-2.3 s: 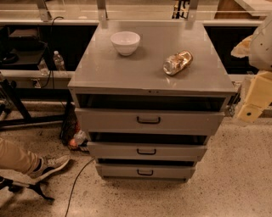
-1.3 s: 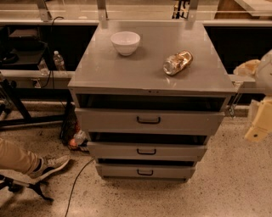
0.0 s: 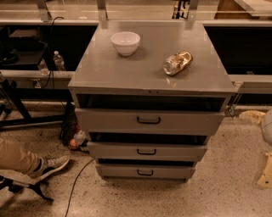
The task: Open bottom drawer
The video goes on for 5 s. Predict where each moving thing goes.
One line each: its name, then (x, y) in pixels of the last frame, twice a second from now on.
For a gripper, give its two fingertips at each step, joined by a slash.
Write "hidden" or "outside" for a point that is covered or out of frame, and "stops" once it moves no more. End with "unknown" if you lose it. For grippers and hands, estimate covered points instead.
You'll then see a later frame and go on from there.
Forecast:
robot gripper with yellow fingers: (239, 116)/(256, 186) (244, 133)/(254, 203) (235, 142)/(247, 209) (222, 148)/(235, 211) (210, 155)/(224, 213) (204, 159)/(218, 215) (203, 164)/(215, 215) (204, 170)/(216, 215) (203, 174)/(214, 215) (196, 175)/(207, 215) (189, 175)/(200, 215)

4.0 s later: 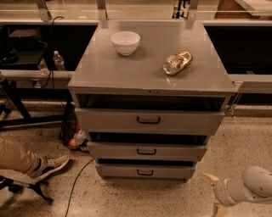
robot gripper with yellow fingers: (203, 174)/(214, 215) (196, 175)/(207, 215) (189, 175)/(200, 215) (183, 175)/(193, 215) (177, 173)/(186, 211) (172, 170)/(178, 207) (166, 165)/(171, 200) (167, 162)/(169, 193) (169, 161)/(169, 189) (171, 163)/(171, 181) (179, 174)/(179, 185)

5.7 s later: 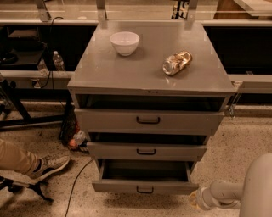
gray drawer with black handle: (145, 178) (145, 178) (145, 178) (145, 178) (145, 178) (145, 178) (145, 178) (145, 181) (144, 183) stops
robot gripper with yellow fingers: (189, 196)/(190, 202) (187, 196)/(188, 202) (185, 189)/(188, 206) (184, 179)/(190, 212) (182, 177)/(187, 211) (180, 178)/(183, 207) (177, 180)/(179, 203) (179, 187)/(180, 204) (180, 191)/(181, 205) (181, 192)/(182, 207) (181, 192)/(184, 211)

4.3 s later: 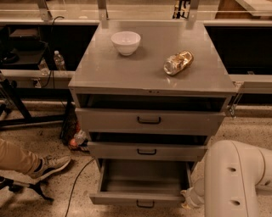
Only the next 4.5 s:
gray drawer with black handle: (144, 184) (144, 184) (144, 184) (144, 185) (144, 185) (144, 186) (144, 189) (144, 192) stops
robot gripper with yellow fingers: (181, 192)/(182, 205) (181, 192)/(183, 210) (181, 191)/(185, 214) (181, 192)/(186, 215) (180, 193)/(185, 215) (180, 196)/(185, 215) (181, 201)/(185, 215) (182, 206)/(185, 215) stops

